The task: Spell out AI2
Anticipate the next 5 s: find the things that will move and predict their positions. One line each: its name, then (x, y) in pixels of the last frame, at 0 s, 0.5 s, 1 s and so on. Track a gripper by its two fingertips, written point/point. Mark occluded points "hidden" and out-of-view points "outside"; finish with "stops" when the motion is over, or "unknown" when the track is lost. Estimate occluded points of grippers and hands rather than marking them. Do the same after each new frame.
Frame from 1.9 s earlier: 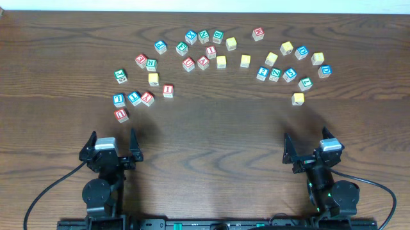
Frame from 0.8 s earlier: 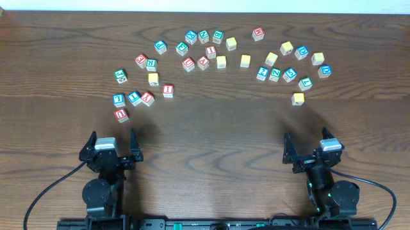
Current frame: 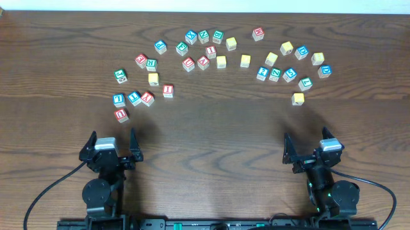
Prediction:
robot's left gripper: (96, 133)/(131, 130) (97, 133)/(132, 130) (105, 128)/(139, 128) (113, 100)/(145, 101) (106, 65)/(140, 67) (101, 48)/(136, 51) (101, 48)/(136, 51) (101, 48)/(136, 51) (102, 53)/(137, 56) (111, 53)/(144, 52) (172, 48)/(201, 54)
robot's right gripper: (286, 133)/(320, 127) (286, 133)/(320, 127) (286, 133)/(320, 127) (286, 133)/(320, 127) (288, 132)/(322, 126) (292, 126)/(329, 119) (287, 96)/(324, 84) (282, 74)/(314, 63) (272, 69)/(299, 63) (267, 65)/(293, 63) (267, 68)/(292, 68)

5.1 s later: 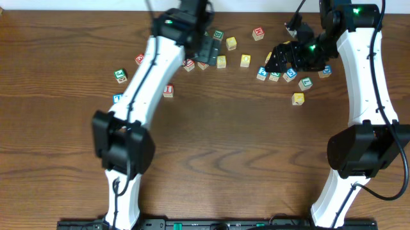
red letter A block: (203, 63) hidden hidden hidden hidden hidden hidden hidden hidden hidden (195, 103)
robot's left gripper: (184, 45)/(212, 54) (193, 54)/(218, 66) (199, 55)/(214, 64) (199, 58)/(212, 66) (198, 55)/(211, 62) (201, 55)/(211, 61) (200, 60)/(210, 66) (202, 60)/(209, 64) (200, 60)/(207, 63) (188, 75)/(195, 77) (194, 109)/(201, 110)
robot's right gripper: (267, 69)/(292, 69) (266, 72)/(292, 71) (260, 75)/(286, 73) (260, 78)/(287, 75) (261, 78)/(288, 74) (261, 78)/(288, 74) (261, 78)/(288, 74) (261, 78)/(288, 74) (263, 79)/(291, 74) stops

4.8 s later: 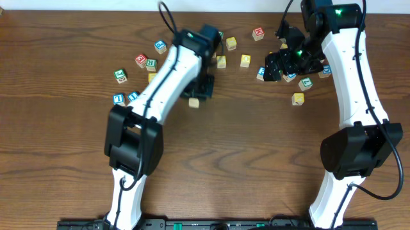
red letter A block: (193, 101) (197, 106) (200, 109) stops
robot's left gripper: (191, 100)/(199, 102) (198, 105)/(205, 105) (197, 108)/(204, 108) (195, 107)/(207, 107) (195, 102)/(206, 103) (195, 98)/(205, 99) (155, 59)/(169, 58) (119, 68)/(133, 64) (114, 72)/(128, 69) stops
robot's right gripper: (265, 78)/(294, 73) (265, 77)/(294, 72) (265, 76)/(294, 71) (265, 76)/(294, 71) (265, 76)/(294, 71) (265, 76)/(294, 70) (262, 70)/(291, 66) (236, 71)/(262, 66) (238, 66)/(264, 63) (239, 59)/(261, 58) (223, 41)/(241, 38)

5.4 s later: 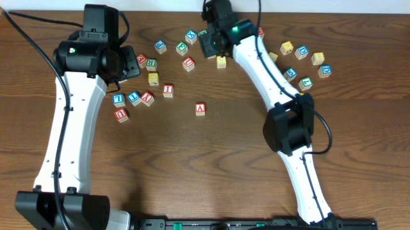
red letter I block: (211, 52) hidden hidden hidden hidden hidden hidden (223, 86) (218, 97) (216, 103) (215, 103)
robot's left gripper: (115, 69)/(129, 66) (115, 70)/(129, 67) (115, 70)/(129, 67) (115, 70)/(129, 67) (118, 68)/(132, 65) (119, 66)/(133, 63) (119, 63)/(134, 60) (110, 62)/(127, 58) stops
robot's right gripper: (204, 47)/(220, 42) (207, 54)/(222, 50) (204, 52)/(218, 49) (206, 53)/(215, 51) (208, 52)/(214, 51) (209, 52)/(216, 51) (223, 49)/(231, 48) (218, 90)/(225, 89) (216, 100)/(223, 100) (212, 104)/(220, 103) (211, 105)/(221, 104)

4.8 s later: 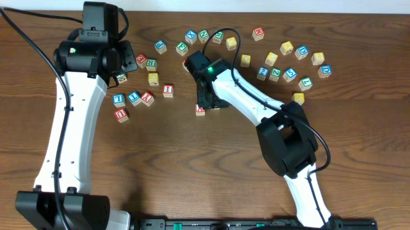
red letter A block: (200, 109) (200, 109) (200, 109) (200, 109) hidden hidden hidden hidden hidden (209, 103) (209, 103)
robot's left gripper: (108, 63)/(125, 59) (108, 62)/(125, 59) (84, 63)/(101, 58) (81, 66)/(99, 61) stops
robot's right gripper: (211, 104)/(220, 103) (210, 93)/(220, 92) (199, 103)/(199, 103) (188, 116)/(188, 116) (194, 117)/(194, 117) (198, 113)/(198, 113) (198, 109)/(198, 109) (202, 105)/(202, 105) (202, 101)/(202, 101) (212, 88)/(212, 88) (224, 92)/(224, 92)

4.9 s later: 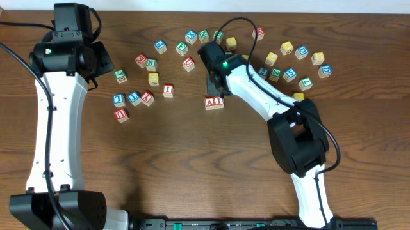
robot's right gripper: (224, 89)/(224, 89) (223, 93)/(223, 93) (219, 93)/(219, 93) (235, 91)/(235, 91) (229, 99)/(229, 99) (226, 101)/(226, 101) (226, 103)/(226, 103) (228, 106)/(228, 106) (254, 59)/(265, 60) (280, 54)/(291, 56) (269, 58)/(278, 60)

